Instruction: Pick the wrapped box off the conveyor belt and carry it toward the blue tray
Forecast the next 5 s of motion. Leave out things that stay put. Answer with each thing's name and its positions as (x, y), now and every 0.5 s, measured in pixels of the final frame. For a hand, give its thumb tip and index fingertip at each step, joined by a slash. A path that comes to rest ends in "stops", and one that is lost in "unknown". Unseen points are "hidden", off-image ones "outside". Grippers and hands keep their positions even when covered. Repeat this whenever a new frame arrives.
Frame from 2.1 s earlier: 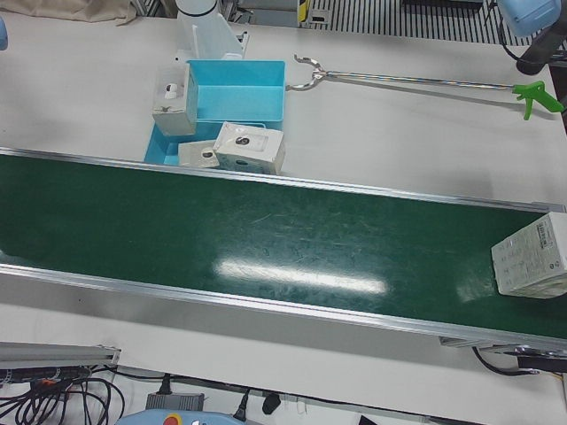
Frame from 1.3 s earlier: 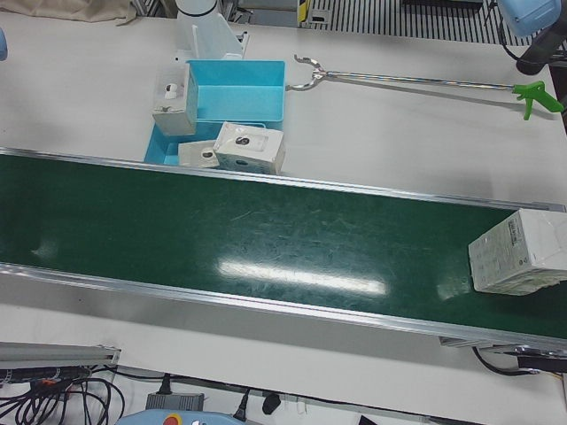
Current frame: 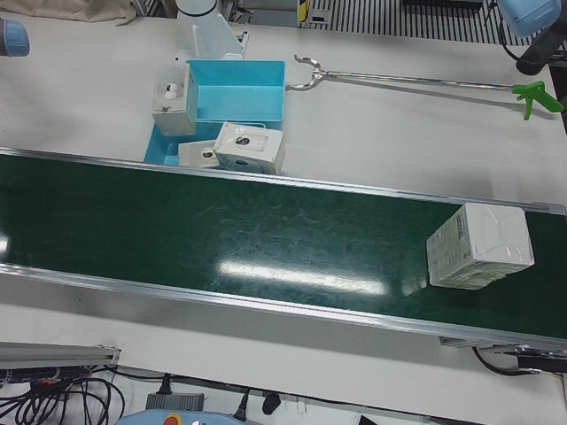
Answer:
white plastic-wrapped box: (478, 246) (461, 244) (443, 242) (424, 240) (404, 238) (385, 235) (366, 233) (348, 231) (329, 228) (309, 226) (288, 224)

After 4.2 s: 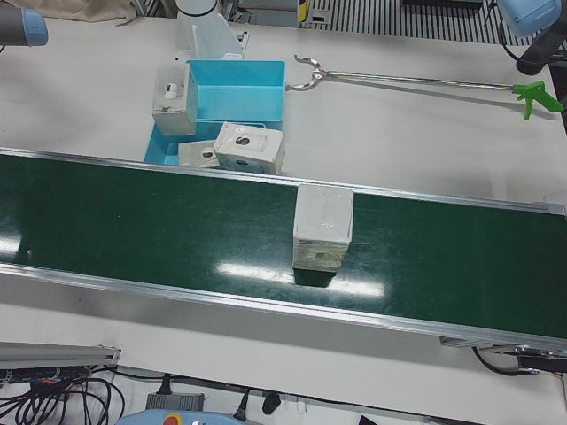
white plastic-wrapped box: (322, 228) (301, 225) (280, 223) (260, 221) (242, 218) (226, 217) (209, 215) (190, 213) (173, 211) (156, 209) (139, 207)

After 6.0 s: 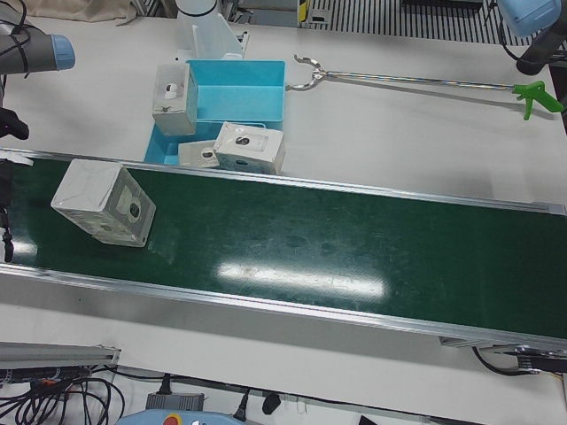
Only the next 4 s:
white plastic-wrapped box: (105, 202) (90, 200) (75, 199) (66, 195) (59, 191) (52, 188) (84, 159) (127, 125) (152, 104)
five-fingered robot hand: (32, 163)/(8, 248) (36, 161)/(11, 235) (40, 160)/(14, 221) (38, 158)/(15, 211) (35, 156)/(15, 201) (33, 154)/(14, 191) (65, 130)/(53, 161) (107, 99)/(101, 127) (132, 81)/(129, 106)

